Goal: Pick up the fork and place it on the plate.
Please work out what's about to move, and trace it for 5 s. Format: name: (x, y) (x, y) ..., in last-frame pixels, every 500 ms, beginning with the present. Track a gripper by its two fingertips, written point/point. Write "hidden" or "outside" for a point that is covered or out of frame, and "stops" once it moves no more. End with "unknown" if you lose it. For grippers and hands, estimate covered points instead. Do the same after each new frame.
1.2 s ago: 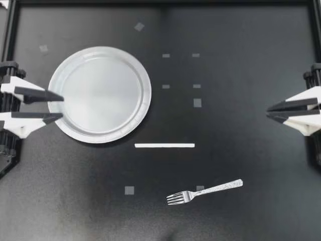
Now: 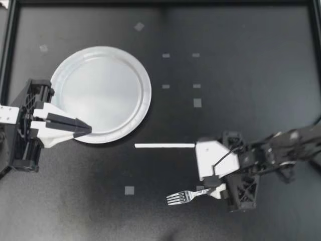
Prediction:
silver fork: (203, 192) (203, 192) (203, 192) (203, 192) (182, 175) (152, 142) (137, 127) (129, 127) (122, 127) (120, 124) (113, 127)
robot's left gripper: (85, 126)/(85, 130) (82, 127)/(82, 131) (82, 127)/(82, 132) (75, 126)/(75, 131) (76, 128)/(75, 133) (113, 108)/(111, 149) (128, 102)/(128, 140) (133, 110)/(132, 147) (129, 117)/(128, 139) (129, 124)/(129, 130) (124, 134)/(123, 139)
robot's right gripper: (213, 190)/(209, 164) (205, 199)/(203, 175) (206, 198)/(204, 178) (205, 194)/(204, 182) (189, 188)/(189, 187) (168, 129)/(167, 127) (131, 131)/(131, 130) (126, 125)/(126, 124) (127, 125)/(127, 123) (126, 126)/(126, 121) (141, 139)/(139, 88)

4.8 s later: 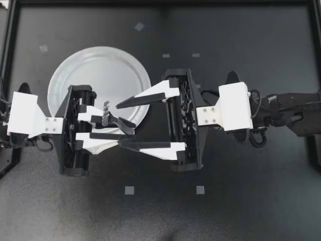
silver fork: (119, 123) (104, 134) (80, 144) (66, 145) (61, 141) (57, 138) (57, 139) (58, 140) (60, 146) (60, 149) (60, 149)
robot's left gripper: (128, 126)/(128, 132) (98, 155)/(98, 159) (54, 177)/(56, 179) (31, 165)/(34, 167) (29, 160)/(32, 162) (30, 167)/(33, 168) (34, 168)/(37, 170) (34, 169)/(39, 171) (31, 166)/(47, 174) (48, 132)/(57, 150) (95, 129)/(89, 157)
robot's right gripper: (129, 150)/(125, 96) (166, 134)/(165, 86) (178, 137)/(176, 92) (178, 148)/(175, 103) (178, 149)/(174, 104) (178, 149)/(174, 105) (178, 149)/(174, 105) (179, 150)/(176, 106) (180, 150)/(177, 107) (183, 152)/(178, 108) (193, 134)/(190, 117)

